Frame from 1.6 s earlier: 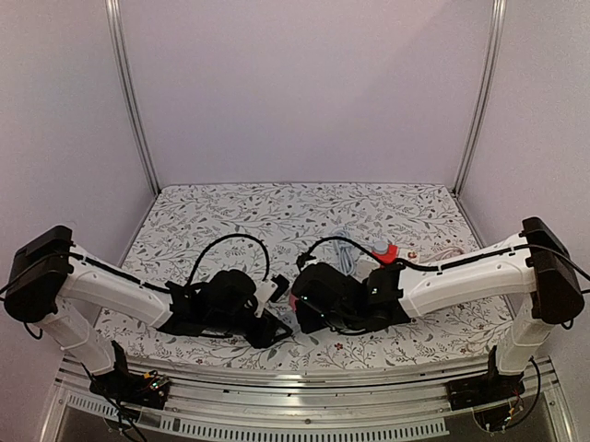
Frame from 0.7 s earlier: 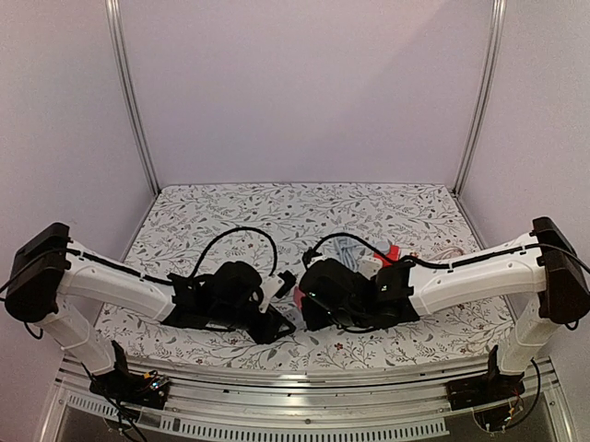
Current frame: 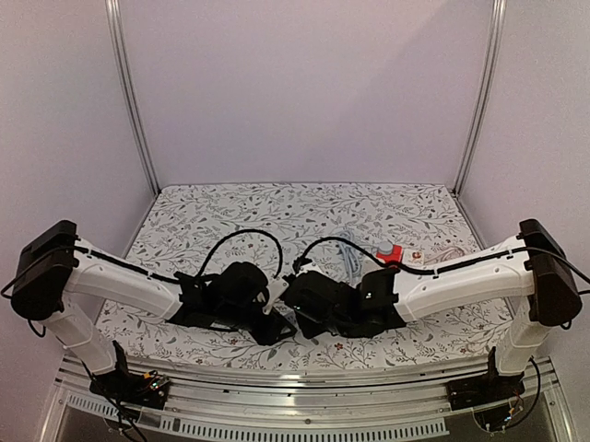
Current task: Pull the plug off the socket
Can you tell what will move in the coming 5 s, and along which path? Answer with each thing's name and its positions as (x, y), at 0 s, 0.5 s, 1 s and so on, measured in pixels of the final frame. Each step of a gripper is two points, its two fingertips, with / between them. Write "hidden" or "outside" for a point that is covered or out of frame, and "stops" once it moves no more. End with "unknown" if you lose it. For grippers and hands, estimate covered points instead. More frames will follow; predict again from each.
pink plug adapter: hidden hidden hidden (309, 293) (330, 292) (310, 269) (291, 246) (262, 243) (251, 252) (255, 253) (252, 257)
robot's left gripper: (282, 320)/(293, 330) (278, 318)/(289, 328) (275, 320)/(285, 330) (265, 317)/(277, 327) (263, 321)/(275, 330) (248, 311)/(280, 325) (216, 267)/(244, 270) (161, 209)/(186, 202) (140, 212)/(170, 210) (138, 215)/(169, 213) (135, 214)/(166, 212)
robot's right gripper: (305, 309)/(312, 307) (302, 305)/(308, 303) (301, 309)/(307, 306) (299, 299)/(305, 298) (338, 299)/(344, 298) (356, 274)/(362, 273) (325, 245)/(332, 243) (257, 253)/(264, 251) (254, 260)/(259, 259) (256, 251)/(261, 251) (251, 252)/(272, 252)

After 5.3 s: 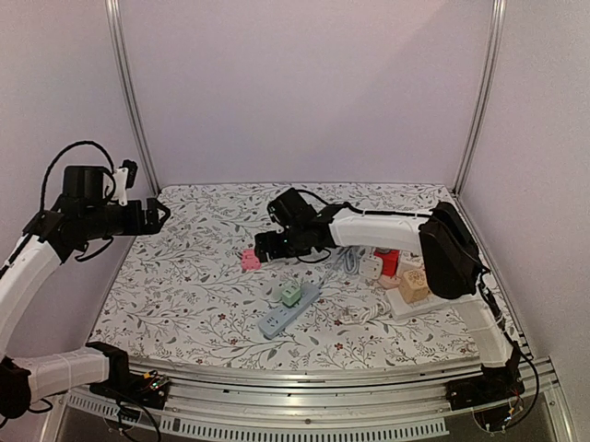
light blue power strip: (289, 310) (289, 310) (289, 310) (289, 310) (288, 310) (285, 306) (282, 302) stops
robot's left gripper: (139, 215)/(170, 213) (177, 195)/(208, 196) (176, 211)/(207, 213) (180, 213)/(212, 218) (202, 229)/(233, 238) (218, 293)/(246, 291) (240, 314)/(262, 306) (253, 311)/(267, 303) (255, 308)/(265, 301) (260, 307)/(267, 302) (264, 306)/(269, 302)
robot's right gripper: (257, 251)/(288, 248) (287, 262)/(322, 254) (274, 297)/(301, 281) (274, 302)/(295, 285) (279, 297)/(292, 288) (288, 297)/(302, 290) (287, 289)/(301, 284) (284, 281)/(298, 278) (283, 281)/(298, 277) (284, 281)/(299, 277) (288, 282)/(303, 279)

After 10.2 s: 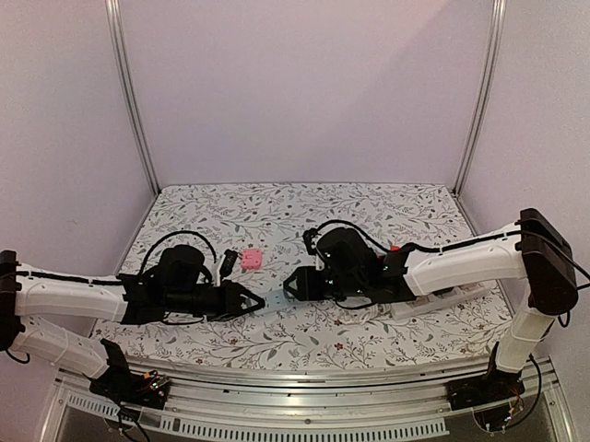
mint green plug adapter: (293, 285) (293, 285) (300, 279) (292, 275) (273, 277) (271, 281) (269, 285) (267, 288) stops
light blue power strip: (278, 300) (278, 302) (278, 305) (279, 308) (279, 310) (277, 308) (276, 307) (272, 304) (266, 304) (263, 308) (263, 308)
robot's left gripper: (257, 307)/(263, 304) (255, 309)/(261, 307) (253, 312)/(259, 309) (252, 318)/(257, 316) (253, 319)/(259, 317) (254, 318)/(260, 315) (252, 317)/(258, 314) (246, 313)/(250, 311) (240, 313)/(245, 310) (215, 329)/(233, 316) (200, 272)/(223, 260)
robot's right gripper: (288, 283)/(301, 283) (287, 285)/(302, 283) (292, 279)/(307, 277) (286, 265)/(302, 264) (267, 278)/(282, 276) (256, 273)/(270, 272) (251, 270)/(276, 269) (266, 262)/(301, 256) (325, 254)/(364, 245) (353, 240)/(392, 234) (377, 233)/(408, 231)

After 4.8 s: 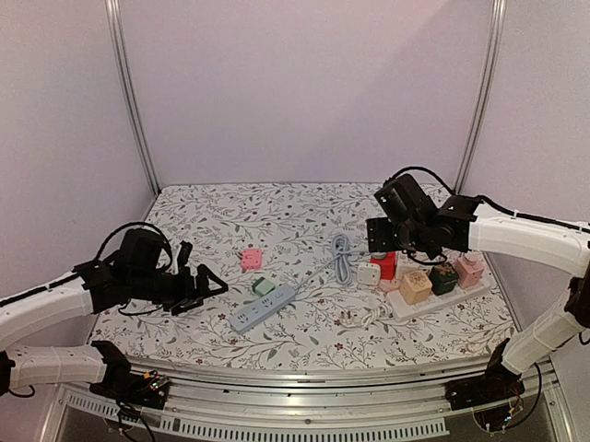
light blue power strip: (263, 308) (263, 308) (263, 308) (263, 308) (264, 308) (264, 308) (248, 318) (211, 348) (201, 356) stops
red cube socket: (383, 265) (383, 265) (383, 265) (382, 265) (382, 265) (379, 267) (363, 278) (335, 297) (324, 303) stops
round blue plug: (378, 253) (378, 253) hidden hidden hidden hidden hidden (326, 286) hidden (318, 289) (318, 289)
white plug adapter: (369, 274) (369, 274) (369, 274) (368, 274) (366, 274) (363, 274) (348, 286) (321, 309) (309, 314) stops
white cube socket: (407, 264) (407, 264) (407, 264) (407, 265) (406, 266) (403, 268) (389, 279) (363, 295) (352, 300) stops
round pink socket base: (395, 281) (395, 281) (395, 281) (394, 281) (394, 282) (390, 283) (374, 294) (347, 313) (337, 318) stops
white power strip: (440, 297) (440, 297) (440, 297) (440, 297) (440, 297) (440, 297) (437, 300) (433, 303) stops
beige cube socket: (415, 285) (415, 285) (415, 285) (415, 286) (416, 287) (416, 287) (426, 300) (437, 307) stops
dark green cube socket: (442, 278) (442, 278) (442, 278) (443, 278) (443, 278) (443, 278) (442, 279) (431, 281) (424, 282) (424, 282) hidden
pink cube socket: (468, 273) (468, 273) (468, 273) (468, 273) (468, 273) (468, 273) (456, 263) hidden hidden hidden hidden
robot's left gripper: (203, 302)/(227, 288) (189, 262)/(214, 253) (175, 256)/(200, 250) (170, 253)/(196, 248) (169, 252)/(194, 247) (168, 252)/(194, 247) (168, 252)/(194, 248) (170, 253)/(195, 248) (184, 256)/(208, 255) (235, 250)/(256, 265) (278, 266)/(296, 286)
robot's right gripper: (371, 234)/(403, 231) (378, 239)/(406, 234) (368, 246)/(391, 239) (370, 253)/(389, 245) (372, 254)/(384, 249) (368, 256)/(380, 251) (353, 266)/(364, 261) (322, 289)/(332, 282) (307, 294)/(324, 281) (330, 265)/(364, 252) (349, 285)/(384, 282)

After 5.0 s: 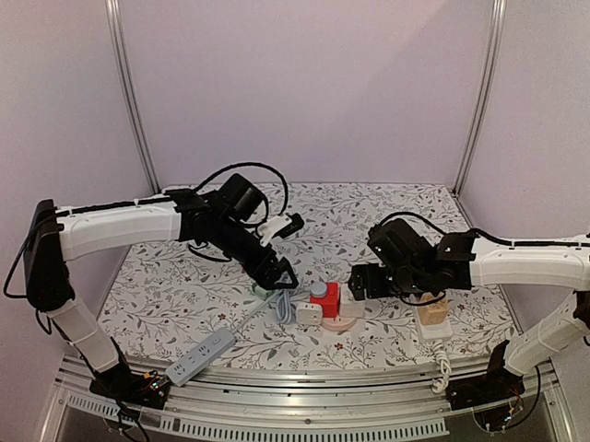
red cube socket: (324, 300) (324, 300) (324, 300) (325, 301) (326, 301) (327, 302) (321, 298) (292, 293) stops
round blue plug: (318, 289) (318, 289) (318, 289) (319, 290) (320, 292) (321, 293) (313, 289) (285, 280) stops
white plug adapter: (309, 314) (309, 314) (309, 314) hidden hidden hidden hidden hidden (275, 310) (276, 310) hidden
white cube socket: (352, 300) (352, 300) (352, 300) (353, 300) (354, 300) (355, 300) (348, 298) (319, 298) stops
round pink socket base: (337, 318) (337, 318) (337, 318) (339, 318) (340, 318) (341, 319) (334, 316) (309, 314) stops
white power strip: (429, 304) (429, 304) (429, 304) (429, 304) (429, 304) (429, 304) (427, 304) (417, 305) stops
pink cube socket: hidden hidden (416, 259) (416, 259) (416, 259) (416, 259) hidden hidden hidden (402, 259) (402, 259)
robot's left gripper: (278, 266)/(296, 286) (282, 290)/(301, 303) (289, 299)/(309, 311) (294, 306)/(315, 318) (300, 312)/(320, 326) (319, 320)/(339, 334) (315, 313)/(337, 329) (274, 286)/(297, 301) (255, 275)/(275, 286) (265, 298)/(284, 306) (267, 303)/(286, 311)
robot's right gripper: (349, 285)/(384, 282) (344, 290)/(376, 290) (340, 292)/(371, 292) (338, 294)/(366, 294) (339, 294)/(366, 294) (340, 293)/(365, 293) (334, 290)/(356, 288) (301, 285)/(321, 278) (301, 283)/(332, 271) (317, 300)/(347, 291) (312, 305)/(336, 298)

